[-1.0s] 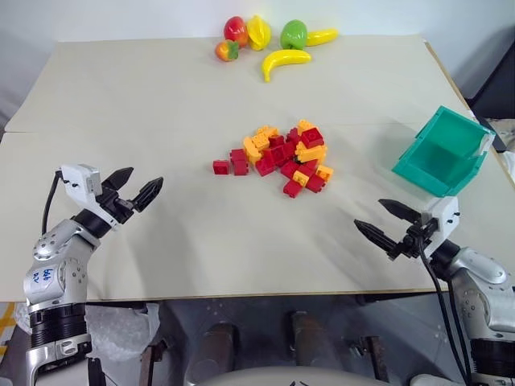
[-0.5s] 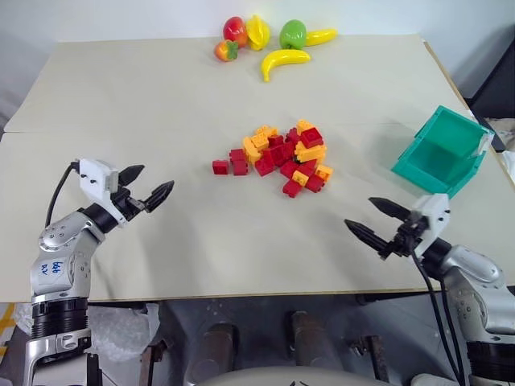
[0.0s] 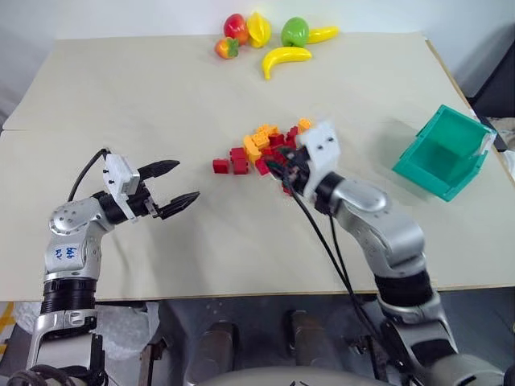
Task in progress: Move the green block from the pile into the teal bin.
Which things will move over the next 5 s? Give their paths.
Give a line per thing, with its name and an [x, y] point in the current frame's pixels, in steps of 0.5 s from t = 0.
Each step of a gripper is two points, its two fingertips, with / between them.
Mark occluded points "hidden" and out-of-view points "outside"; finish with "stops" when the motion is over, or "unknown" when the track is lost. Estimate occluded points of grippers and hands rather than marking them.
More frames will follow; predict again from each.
green block: hidden hidden hidden [276, 153] [287, 152] [294, 153] [292, 153] [291, 151] [291, 150] [350, 141] [409, 132]
red block: hidden [331, 139] [352, 142] [373, 145] [380, 147] [388, 151] [386, 153] hidden hidden hidden hidden
long yellow block: hidden [308, 148] [303, 145] [298, 142] [306, 143] [314, 145] [312, 145] [311, 144] hidden hidden hidden
square yellow block: [307, 127] hidden hidden [326, 150] [332, 152] [339, 155] [337, 156] [335, 155] [333, 154] [336, 154] [339, 154]
left gripper: [179, 162]/[200, 192] [183, 160]/[202, 191] [182, 156]/[203, 188] [182, 153]/[204, 184] [183, 154]/[204, 185] [184, 156]/[204, 187] [184, 159]/[205, 189] [184, 161]/[206, 191] [179, 161]/[204, 191] [223, 157]/[243, 189] [266, 152]/[282, 187]
right gripper: [264, 161]/[278, 149] [263, 157]/[272, 150] [269, 160]/[278, 154] [275, 163]/[283, 158] [305, 175]/[319, 160] [340, 180]/[361, 152] [309, 166]/[327, 137] [280, 159]/[288, 136] [283, 156]/[288, 140] [340, 148]/[346, 132] [396, 139]/[404, 124]

